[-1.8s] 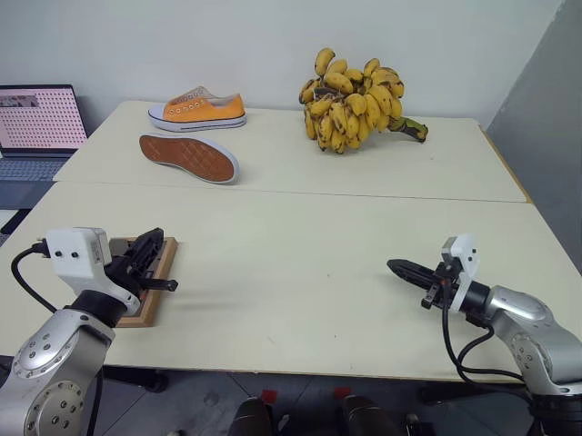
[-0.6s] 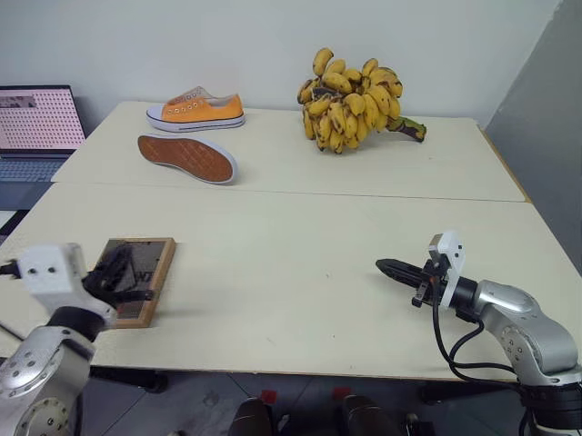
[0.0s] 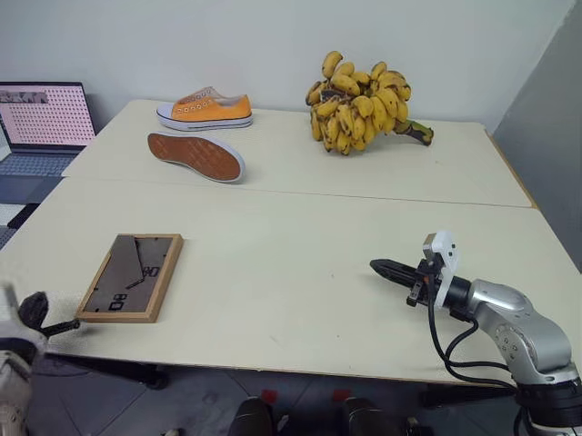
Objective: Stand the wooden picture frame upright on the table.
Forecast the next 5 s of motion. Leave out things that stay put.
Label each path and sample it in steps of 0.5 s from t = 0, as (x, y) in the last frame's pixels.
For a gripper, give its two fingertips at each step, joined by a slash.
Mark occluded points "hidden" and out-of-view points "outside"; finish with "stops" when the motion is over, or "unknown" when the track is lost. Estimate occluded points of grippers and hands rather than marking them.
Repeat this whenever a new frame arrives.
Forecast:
wooden picture frame: (131, 278) (177, 268) (200, 258) (222, 248) (249, 248) (274, 253) (280, 253) (283, 253) stops
left gripper: (39, 292)/(45, 294) (142, 283)/(145, 287) (163, 259)/(166, 262) (183, 234)/(187, 237) (219, 233)/(221, 237) (240, 251)/(242, 254) (262, 247)/(263, 250) (249, 239)/(250, 243) (262, 252)/(262, 256) (275, 255)/(275, 259) (265, 241)/(266, 244)
right gripper: (369, 264)/(372, 261) (372, 262)/(375, 259) (376, 270)/(378, 267) (379, 279)/(382, 275) (381, 284)/(383, 280) (380, 279)/(383, 275) (379, 272)/(382, 269) (378, 269)/(381, 266) (378, 265)/(380, 261) (376, 263)/(379, 259) (374, 263)/(376, 259)

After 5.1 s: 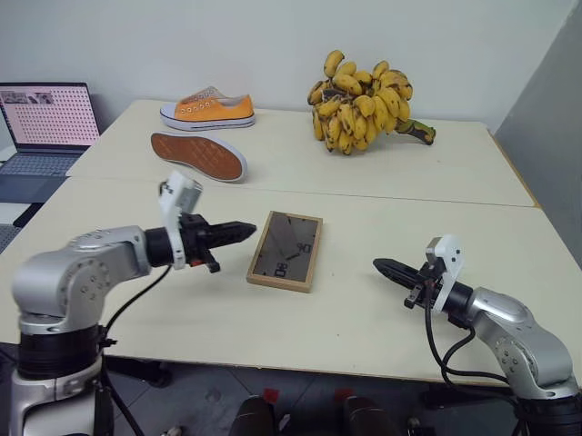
wooden picture frame: (286, 251) (286, 251) (286, 251) (284, 251) (284, 249) (281, 245) (278, 242) (276, 240) (276, 238) (279, 228) (284, 196)
left gripper: (256, 226)/(256, 229) (222, 264)/(223, 268) (244, 259)/(244, 262) (259, 256)/(256, 261) (268, 255)/(264, 261) (274, 249)/(270, 256) (286, 245)/(278, 252) (281, 239)/(274, 246) (271, 234)/(268, 241) (272, 228)/(269, 235) (275, 203)/(271, 209)
right gripper: (373, 263)/(376, 259) (373, 263)/(376, 260) (374, 256)/(377, 253) (349, 254)/(351, 250) (323, 247)/(326, 244) (311, 244)/(314, 240) (302, 242)/(305, 239) (301, 238)/(314, 230) (306, 234)/(327, 223) (315, 226)/(334, 214) (354, 182)/(366, 169)

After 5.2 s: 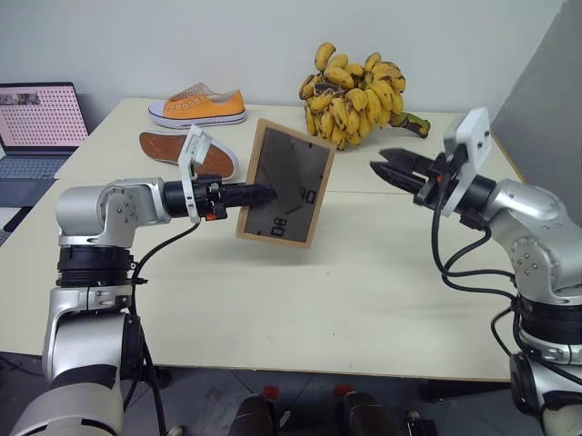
wooden picture frame: (286, 183) (302, 167) (310, 160) (301, 152) (303, 157) (310, 194) (309, 188) (309, 182) (309, 178) (314, 183) (318, 184)
left gripper: (276, 193)/(272, 199) (291, 179)/(286, 184) (296, 172)/(292, 177) (290, 164)/(287, 169) (292, 168)/(289, 174) (300, 200)/(296, 204) (299, 194)/(295, 199) (299, 188)/(294, 193) (299, 184)/(295, 190) (305, 189)/(300, 194) (308, 190)/(303, 194)
right gripper: (370, 164)/(379, 152) (322, 140)/(340, 126) (296, 152)/(321, 138) (319, 164)/(333, 149) (361, 188)/(372, 175) (363, 198)/(361, 212) (361, 184)/(358, 199) (358, 171)/(355, 186) (356, 160)/(353, 176) (355, 160)/(351, 176) (349, 157)/(348, 170)

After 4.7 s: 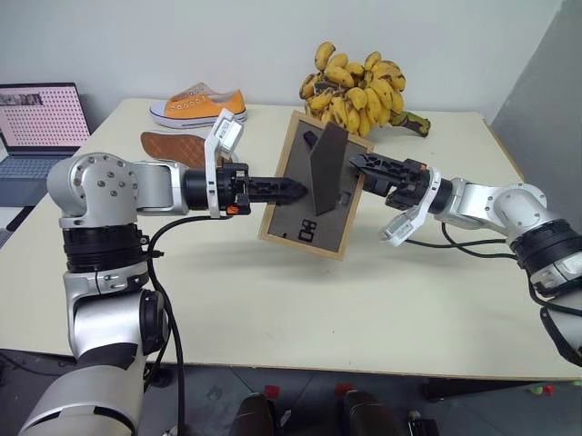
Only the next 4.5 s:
wooden picture frame: (316, 184) (319, 184) (317, 184) (316, 195) (293, 119) (306, 177) (312, 193) (319, 208) stops
left gripper: (307, 190)/(302, 194) (309, 190)/(304, 194) (308, 189)/(303, 194) (276, 162)/(270, 166) (198, 247)/(214, 278) (184, 243)/(203, 272) (184, 232)/(203, 261) (184, 221)/(204, 250) (199, 209)/(222, 233) (216, 203)/(239, 228)
right gripper: (349, 160)/(347, 175) (348, 154)/(349, 167) (347, 154)/(349, 166) (341, 163)/(345, 173) (316, 161)/(326, 154) (308, 222)/(320, 211) (309, 238)/(322, 225) (309, 254)/(325, 240) (357, 269)/(367, 244) (370, 252)/(381, 223)

